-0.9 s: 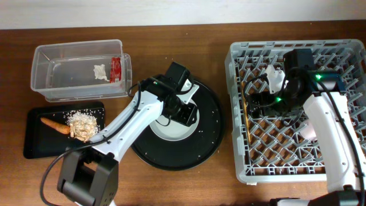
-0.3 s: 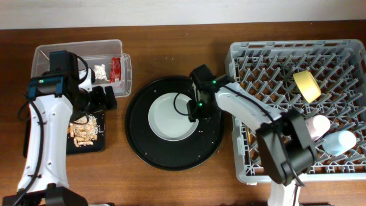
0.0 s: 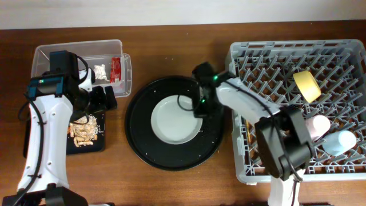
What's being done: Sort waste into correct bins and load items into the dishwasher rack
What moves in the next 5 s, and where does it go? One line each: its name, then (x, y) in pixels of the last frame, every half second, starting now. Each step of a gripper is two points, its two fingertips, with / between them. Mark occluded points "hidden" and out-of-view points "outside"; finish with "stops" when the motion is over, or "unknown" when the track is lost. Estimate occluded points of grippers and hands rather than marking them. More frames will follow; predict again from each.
white plate: (177, 120) hidden (262, 74) stops
robot's left gripper: (88, 113)/(116, 104) (88, 113)/(116, 104) (89, 113)/(117, 104) (115, 102)/(143, 101) (104, 130)/(135, 131) (98, 136)/(130, 138) (98, 137)/(130, 138) (98, 137)/(130, 138) (98, 137)/(130, 138) (100, 127)/(132, 130) (103, 128)/(134, 133)
robot's right gripper: (199, 117)/(199, 117) (318, 56)/(318, 56) (269, 78)/(272, 77) (244, 90)/(272, 90) (250, 129)/(280, 126) (261, 134)/(293, 130) (255, 127)/(286, 121) stops

